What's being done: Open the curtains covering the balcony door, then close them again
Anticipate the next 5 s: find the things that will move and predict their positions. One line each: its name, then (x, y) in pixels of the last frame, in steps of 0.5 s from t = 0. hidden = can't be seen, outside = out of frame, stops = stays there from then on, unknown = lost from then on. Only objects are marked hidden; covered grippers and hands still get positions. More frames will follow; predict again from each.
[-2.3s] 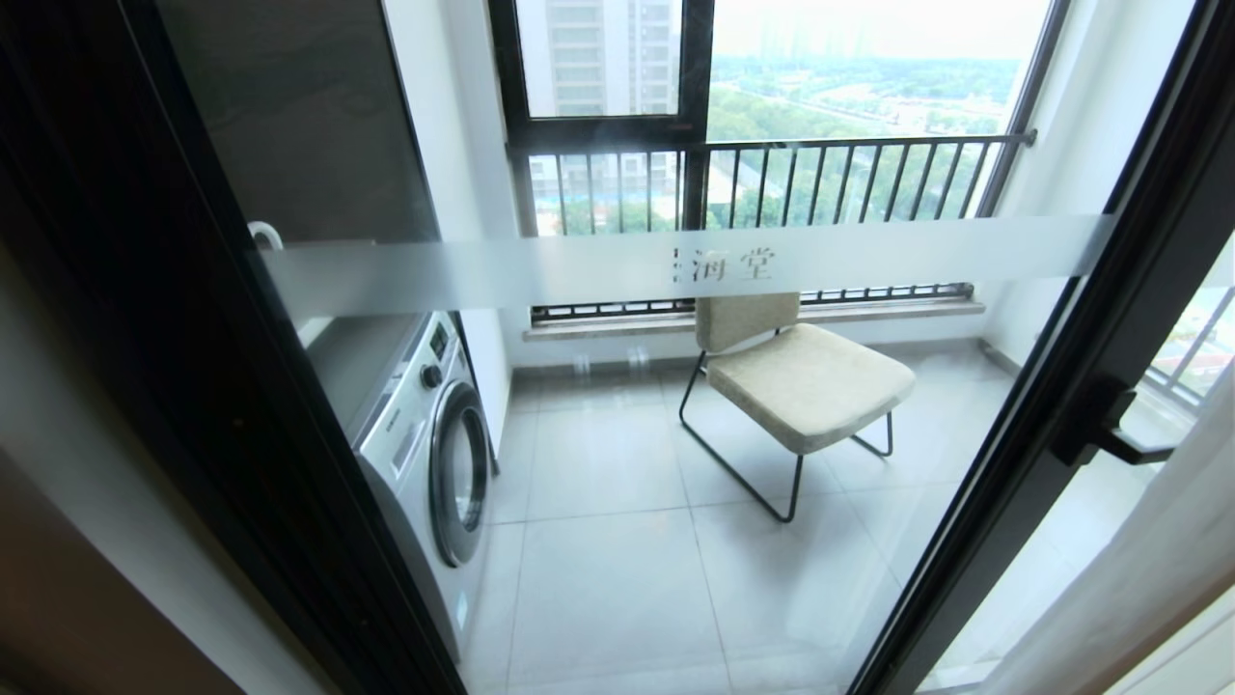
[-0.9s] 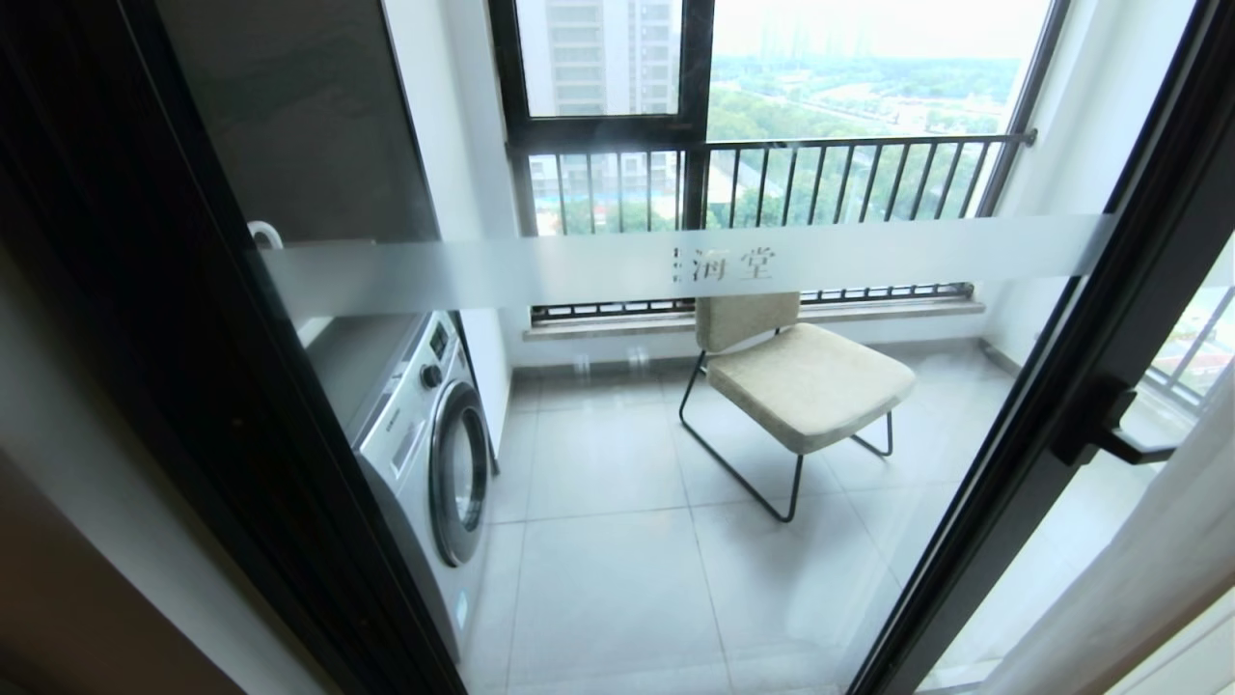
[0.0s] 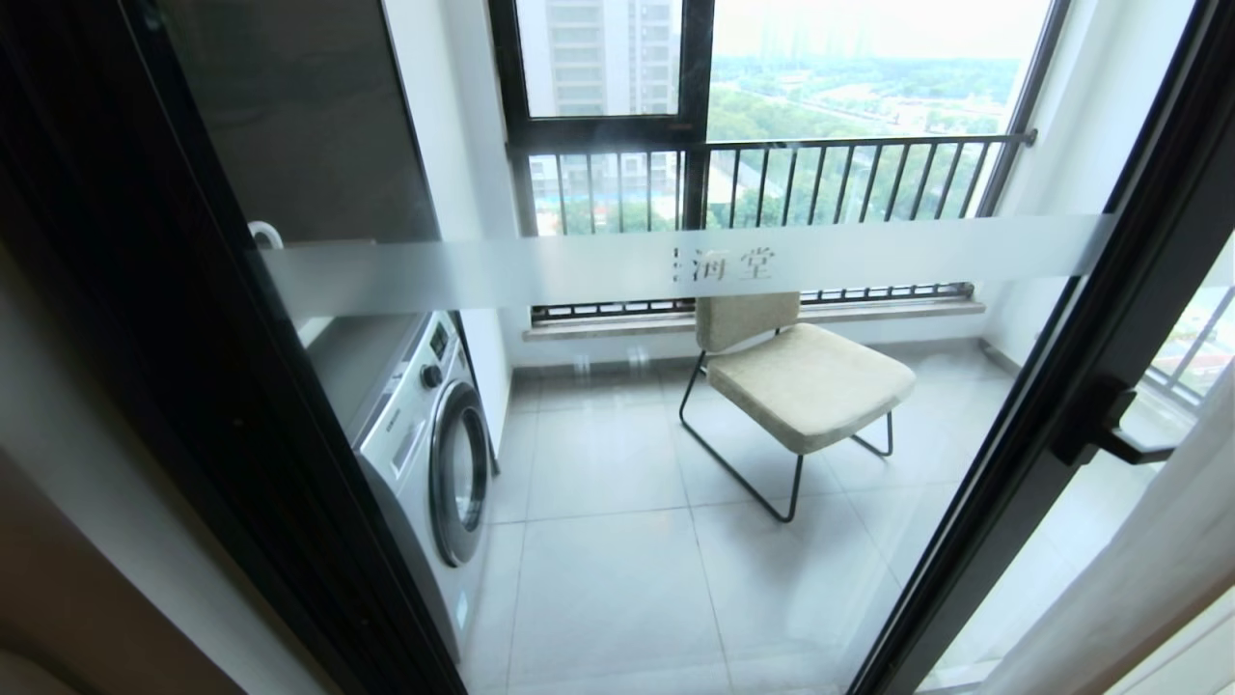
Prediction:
white sheer curtain: hidden (27, 656) (77, 602) (110, 535) (130, 486) (139, 455) (157, 413) (173, 396) (165, 389) (166, 385) (178, 383)
robot's left gripper: outside outside outside outside outside outside (48, 136) (100, 151) (115, 159) (126, 166) (134, 176)

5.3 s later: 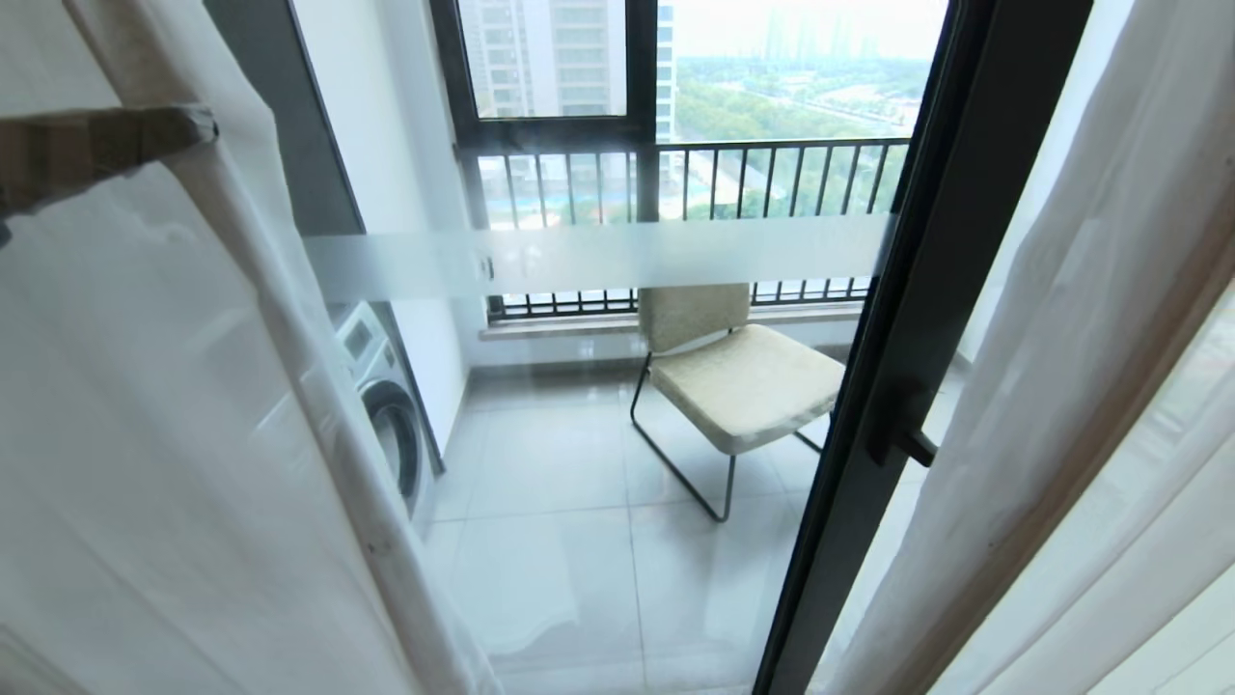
white sheer curtain: (185, 382) (194, 383) (206, 390) (217, 396) (224, 396) (232, 396) (235, 387) (247, 375) (292, 357) (386, 349) (488, 372)
robot's left gripper: (136, 174) (139, 149) (163, 102) (200, 91) (215, 86) (235, 82) (246, 73) (262, 22) outside outside outside

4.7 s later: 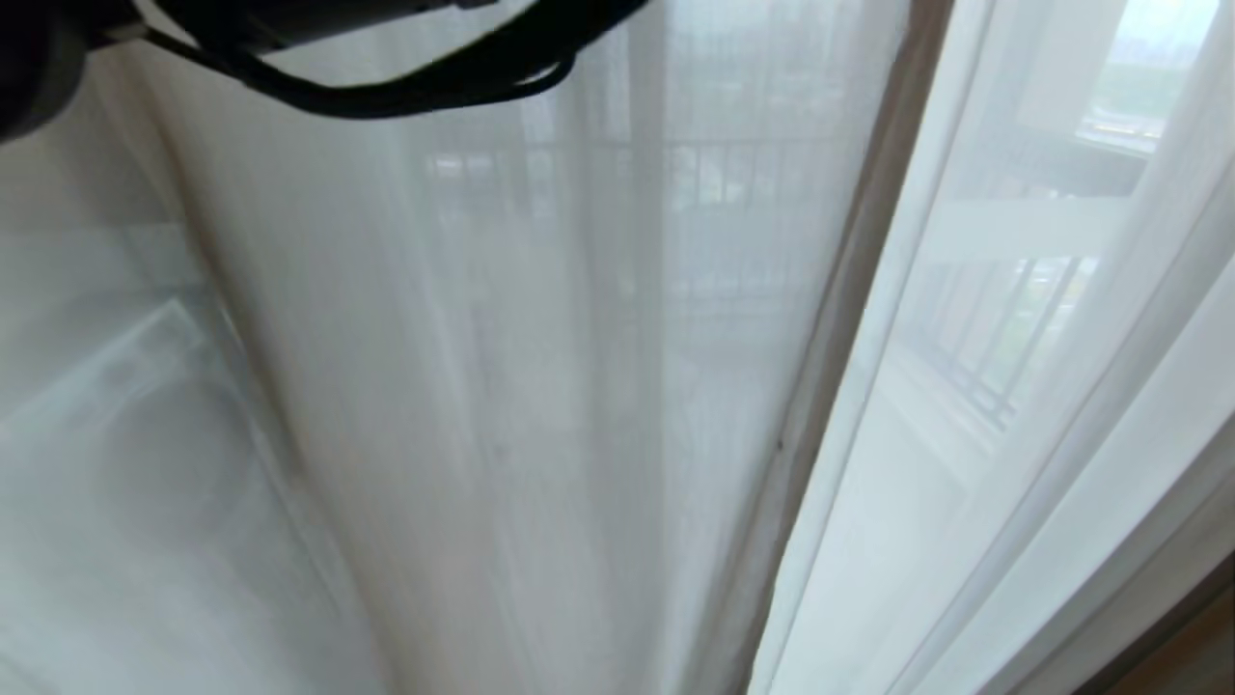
white sheer curtain: (421, 347) (489, 382) (422, 405) (332, 400) (241, 396) (179, 453) (125, 503) (118, 509) (111, 516) stops
robot's left gripper: outside (1131, 26) (1036, 35) outside outside outside outside outside outside outside outside

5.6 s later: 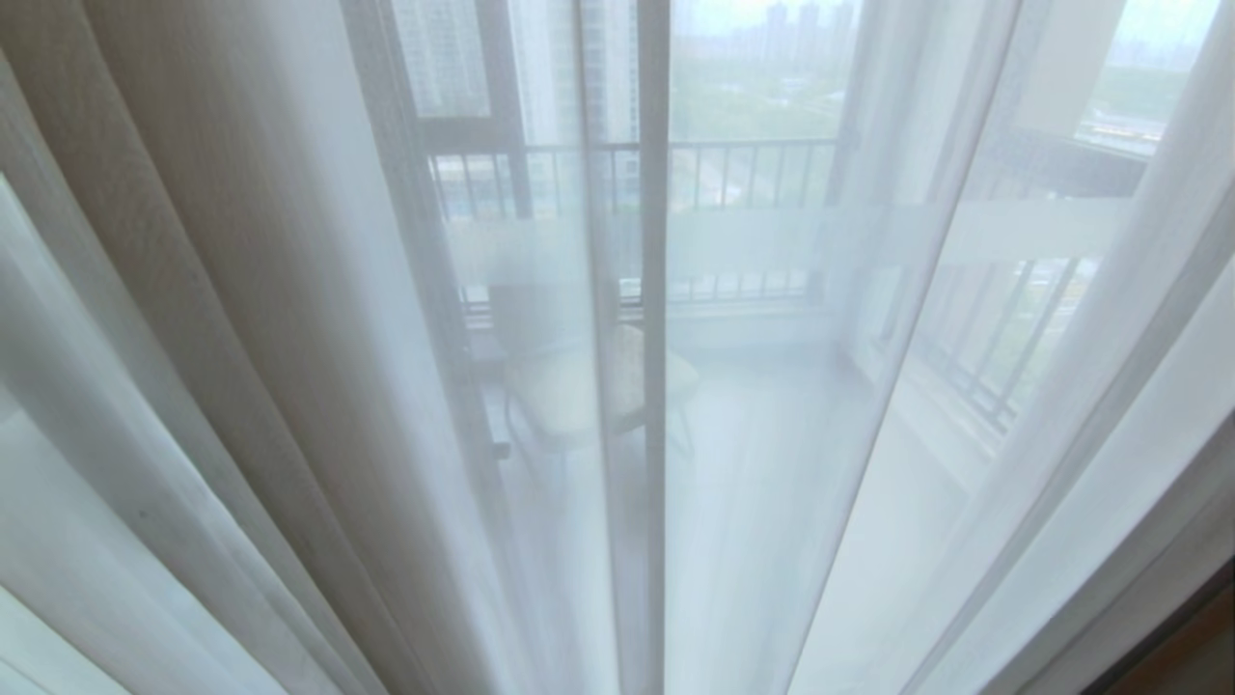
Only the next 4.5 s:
white sheer curtain: (112, 512) (112, 512) (112, 512) (113, 510) (122, 492) (138, 465) (135, 472) (133, 479) (123, 511) (107, 566)

